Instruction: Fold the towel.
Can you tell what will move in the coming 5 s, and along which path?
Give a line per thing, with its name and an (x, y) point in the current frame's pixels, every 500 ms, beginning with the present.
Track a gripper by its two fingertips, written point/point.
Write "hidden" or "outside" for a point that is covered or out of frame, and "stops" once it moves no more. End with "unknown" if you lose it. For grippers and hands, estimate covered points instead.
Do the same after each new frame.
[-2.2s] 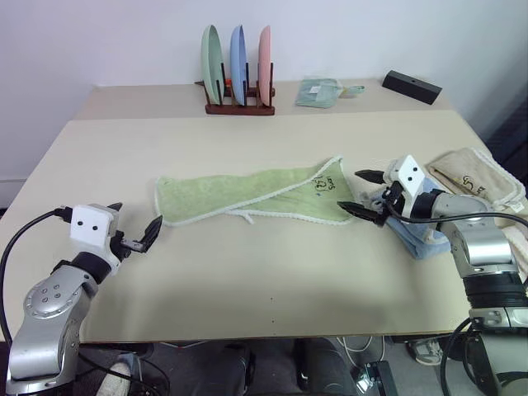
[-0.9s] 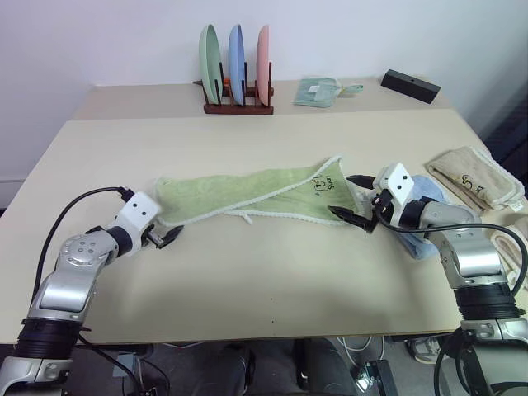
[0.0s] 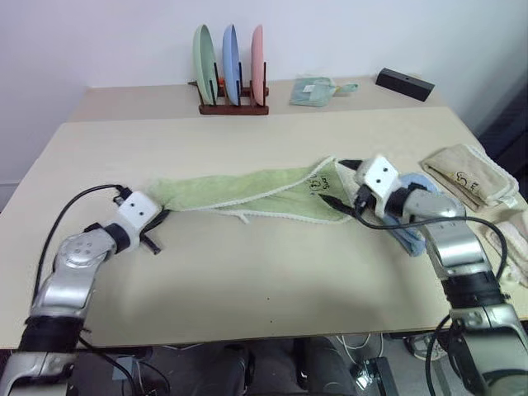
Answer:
green towel: (252, 194) (240, 201) (236, 201) (227, 166) (206, 78) (223, 148) (238, 211) (234, 215) (231, 215) (230, 212) (232, 210)
left gripper: (167, 210)/(171, 210) (152, 231)/(157, 233) (152, 237)/(157, 239) (129, 186)/(134, 187) (74, 48)/(80, 50) (107, 164)/(112, 168) (125, 237)/(130, 241) (129, 222)/(133, 224) (135, 211)/(139, 213) (122, 201)/(148, 213) (154, 201)/(184, 220)
right gripper: (337, 162)/(319, 195) (311, 153)/(307, 186) (298, 154)/(302, 173) (317, 121)/(319, 126) (335, 30)/(337, 38) (341, 143)/(343, 149) (344, 205)/(346, 211) (327, 189)/(328, 194) (315, 182)/(316, 187) (319, 173)/(319, 192) (319, 192)/(319, 206)

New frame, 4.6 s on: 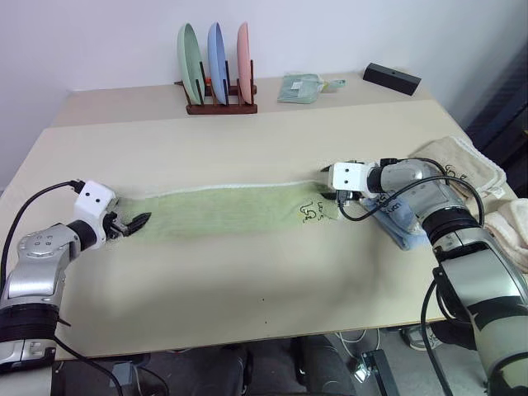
green towel: (230, 211) (232, 210) (235, 209) (235, 209) (239, 208) (248, 208) (231, 212) (226, 213) stops
left gripper: (118, 199)/(151, 213) (163, 201)/(192, 222) (209, 204)/(233, 232) (215, 207)/(240, 234) (214, 208)/(239, 235) (222, 204)/(247, 232) (224, 204)/(249, 230) (206, 203)/(233, 227) (191, 208)/(220, 229) (180, 217)/(212, 234) (162, 235)/(192, 234)
right gripper: (320, 171)/(320, 194) (319, 197)/(318, 209) (318, 224)/(316, 224) (321, 209)/(319, 205) (336, 207)/(334, 203) (334, 189)/(332, 186) (274, 204)/(273, 206) (267, 192)/(256, 212) (264, 196)/(257, 211) (260, 203)/(257, 210) (262, 179)/(253, 206)

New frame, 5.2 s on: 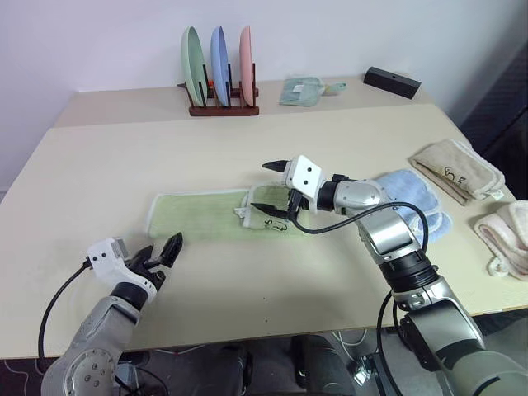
green towel: (226, 213) (226, 213) (196, 209) (233, 210) (235, 213) (235, 213) (234, 214) (232, 215) (236, 214) (227, 209) (183, 183)
left gripper: (153, 245)/(181, 233) (151, 222)/(154, 218) (110, 179)/(113, 177) (264, 194)/(268, 196) (266, 206)/(275, 213) (208, 184)/(213, 187) (199, 186)/(205, 188) (192, 191)/(203, 194) (172, 215)/(197, 210) (212, 215)/(215, 212) (163, 192)/(167, 189)
right gripper: (262, 166)/(251, 204) (261, 171)/(250, 209) (280, 175)/(268, 211) (285, 179)/(271, 214) (292, 180)/(277, 213) (295, 176)/(293, 184) (273, 175)/(270, 186) (267, 182)/(258, 202) (266, 178)/(253, 213) (257, 187)/(249, 230) (266, 200)/(258, 243)

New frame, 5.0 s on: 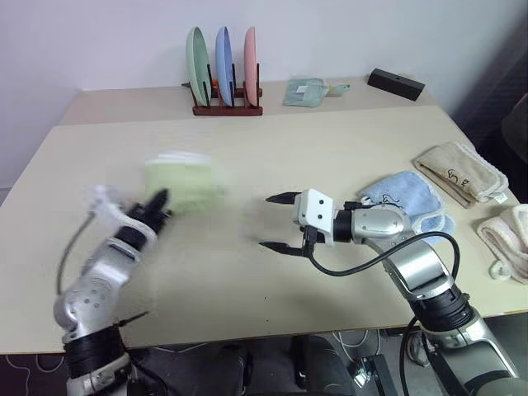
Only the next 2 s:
green towel: (183, 183) (63, 212) (60, 215) (68, 212) (58, 217)
left gripper: (163, 192)/(167, 189) (56, 228)/(56, 224) (27, 249)/(29, 244) (71, 192)/(115, 188) (163, 186)/(196, 200)
right gripper: (266, 200)/(258, 243) (266, 196)/(260, 239) (268, 195)/(262, 236) (316, 180)/(301, 213) (346, 187)/(327, 215)

